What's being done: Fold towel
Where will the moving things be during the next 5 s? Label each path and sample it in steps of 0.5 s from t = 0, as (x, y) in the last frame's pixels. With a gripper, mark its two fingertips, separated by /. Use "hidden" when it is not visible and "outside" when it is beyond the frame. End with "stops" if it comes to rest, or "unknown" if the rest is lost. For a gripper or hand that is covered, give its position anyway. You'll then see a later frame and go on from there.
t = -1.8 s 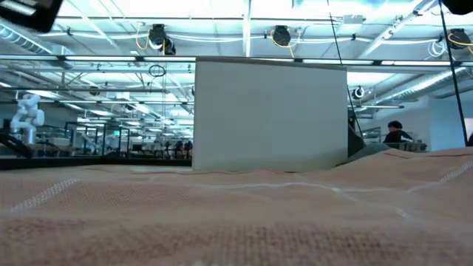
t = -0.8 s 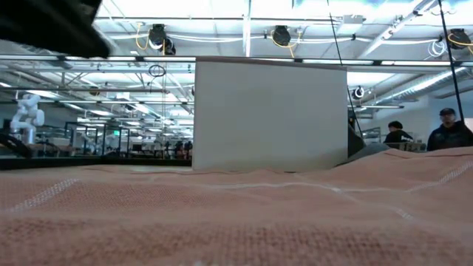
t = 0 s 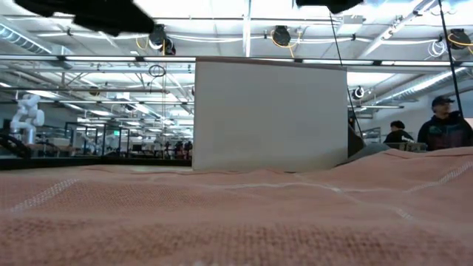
pink towel with white stripes: (236, 208) (236, 208) (236, 208) (236, 208) (236, 208) (237, 208) (238, 207) (239, 207) (256, 199) (272, 191) (267, 193)
robot's left gripper: (153, 30)/(139, 22) (319, 70)/(319, 67) (429, 82)/(439, 79) (425, 90)/(432, 91) (421, 95)/(428, 96) (418, 99)/(424, 101) outside outside (427, 87)/(439, 91) (423, 127)/(435, 139) outside
robot's right gripper: outside (400, 129)/(387, 123) (420, 134)/(414, 130) (395, 127)/(401, 126) (416, 167)/(428, 166) (388, 164)/(401, 169) (395, 169)/(396, 169) (386, 153)/(386, 153) (344, 86)/(344, 86) (318, 70)/(318, 70) (307, 83)/(307, 83)

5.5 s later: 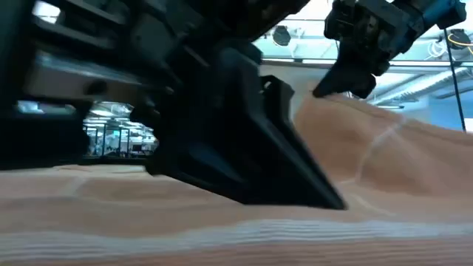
pink towel with white stripes: (266, 195) (256, 197) (250, 199) (247, 201) (241, 203) (241, 205) (241, 205) (241, 205) (242, 205) stops
robot's left gripper: (339, 224)/(335, 245) outside (201, 230)/(171, 246) (179, 208)/(160, 216) (173, 212)/(155, 220) (258, 93)/(238, 81) outside outside outside outside outside
robot's right gripper: (313, 95)/(313, 95) (342, 113)/(342, 114) (384, 132)/(383, 132) (402, 131)/(401, 131) (406, 71)/(391, 79) outside/(450, 53) outside outside outside outside (457, 202)/(453, 201)

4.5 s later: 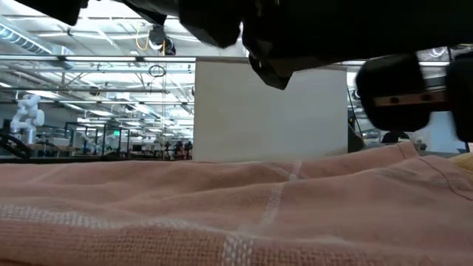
pink towel with white stripes: (242, 209) (242, 209) (242, 209) (242, 209) (242, 209) (242, 196) (240, 193) (237, 194) (235, 194) (234, 192) (211, 187)
robot's left gripper: outside outside outside outside outside outside outside (433, 228)/outside outside outside (385, 157)/(431, 201)
robot's right gripper: outside (457, 202)/(453, 201) outside outside outside/(431, 192) (391, 206)/(333, 198) (335, 205)/(297, 197) (334, 204)/(297, 197) (335, 204)/(298, 198) (330, 200)/(294, 195) (296, 187)/(272, 185)

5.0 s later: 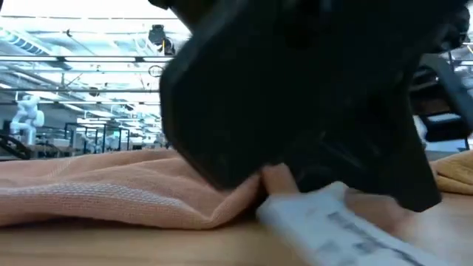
pink towel with white stripes: (211, 187) (205, 184) (199, 181) (196, 178) (194, 176) (185, 170) (174, 166) (171, 147) (169, 126) (170, 115) (182, 103)
robot's left gripper: (385, 157)/(431, 201) (320, 116)/(334, 145) (284, 156)/(280, 191) (281, 168)/(273, 203) (279, 194)/(275, 215) (217, 197)/(217, 198) (143, 156)/(142, 157) (117, 151)/(116, 151) (149, 51)/(148, 51) outside outside
robot's right gripper: (296, 187)/(272, 185) (258, 166)/(246, 168) (252, 160)/(242, 164) (246, 151)/(237, 156) (245, 149)/(236, 154) (275, 125)/(256, 128) (433, 179)/(377, 168) (421, 192)/(379, 173) (394, 206)/(390, 204) (393, 152)/(393, 152) (373, 6)/(373, 6)

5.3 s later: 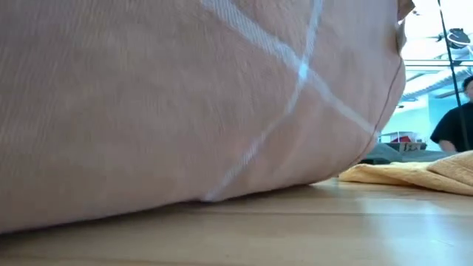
pink towel with white stripes: (188, 96) (164, 95) (140, 81) (257, 71) (279, 64) (237, 78) (226, 103) (235, 128) (213, 148) (213, 164) (207, 178)
robot's left gripper: outside outside outside outside outside outside outside outside outside (58, 84)/(58, 84) (63, 136)/(62, 136)
robot's right gripper: outside outside outside outside outside outside outside outside (338, 89)/(338, 89) (306, 91)/(306, 91) (296, 110)/(296, 110)

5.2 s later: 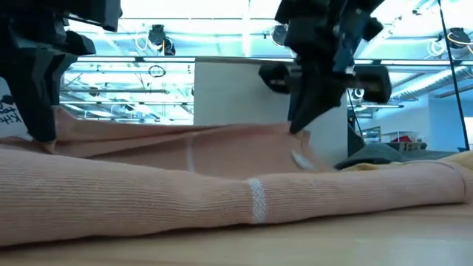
robot's left gripper: (48, 139)/(47, 139) (64, 138)/(60, 141) (64, 128)/(58, 134) (59, 120)/(53, 127) (187, 101)/(185, 103) (245, 165)/(247, 171) (247, 174)/(250, 180) (246, 164)/(250, 169) (237, 156)/(243, 158) (231, 194)/(236, 199) (205, 203)/(199, 213)
robot's right gripper: (289, 130)/(289, 130) (288, 150)/(279, 147) (293, 131)/(276, 126) (326, 97)/(296, 101) (419, 68)/(364, 85) (468, 158)/(405, 155) (436, 199)/(394, 184) (405, 216)/(402, 215) (400, 191)/(399, 190) (414, 159)/(410, 157) outside/(413, 142)

